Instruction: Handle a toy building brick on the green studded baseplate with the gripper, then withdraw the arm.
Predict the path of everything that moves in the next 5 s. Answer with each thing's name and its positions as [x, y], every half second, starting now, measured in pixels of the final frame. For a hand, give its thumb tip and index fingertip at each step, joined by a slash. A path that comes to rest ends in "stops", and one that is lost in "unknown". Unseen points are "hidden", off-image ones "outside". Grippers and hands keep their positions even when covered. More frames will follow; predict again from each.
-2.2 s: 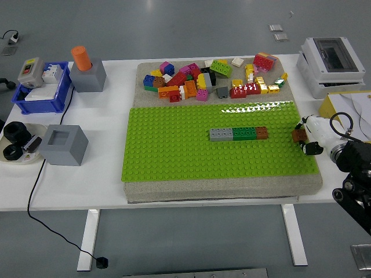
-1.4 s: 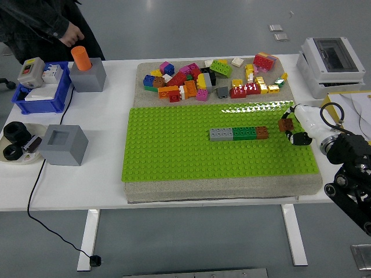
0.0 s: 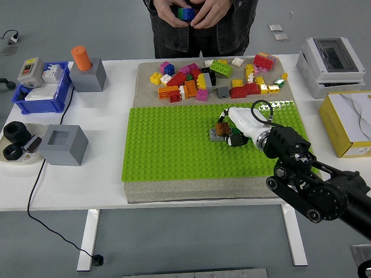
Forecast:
blue square brick: [187, 14] [212, 10] [267, 68] [285, 106] [292, 136] stops
dark green long brick: [182, 14] [205, 10] [188, 14] [168, 38] [150, 68] [155, 86] stops
brown square brick: [195, 13] [220, 8] [273, 61] [289, 58] [293, 38] hidden [241, 72] stops
white and black robot hand: [224, 136]/[219, 122] [222, 136]/[216, 122] [219, 136]/[215, 122] stops
human hand on the left: [190, 7]/[187, 25] [202, 7]/[205, 18] [185, 11]/[182, 22] [167, 36]/[160, 46] [149, 66]/[140, 74] [140, 51]/[132, 56] [154, 26]/[149, 29] [139, 10]/[135, 13] [116, 3]/[112, 7] outside outside
human hand on the right: [192, 2]/[192, 24] [212, 2]/[213, 18] [263, 62]/[272, 74] [281, 58]/[291, 68] [288, 35]/[297, 42] [242, 47]/[246, 55] [233, 53]/[238, 58] [206, 47]/[213, 50] [146, 46]/[148, 49] [95, 52]/[91, 56] outside

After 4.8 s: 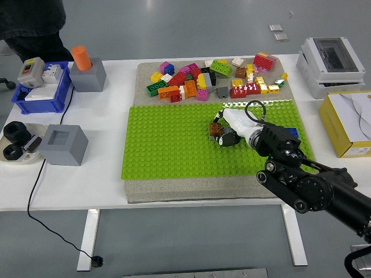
white and black robot hand: [217, 137]/[214, 122] [217, 137]/[214, 121] [216, 136]/[211, 114] [216, 135]/[210, 111] [215, 134]/[210, 104] [207, 135]/[212, 112] [206, 138]/[214, 120] [208, 140]/[215, 125] [208, 142]/[215, 127] [209, 142]/[215, 127] [205, 129]/[213, 115]

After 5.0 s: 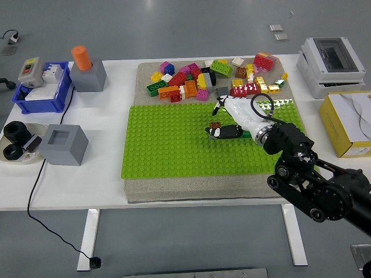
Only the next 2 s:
white and black robot hand: [205, 129]/[213, 115] [225, 98]/[235, 85] [312, 54]/[332, 39] outside outside

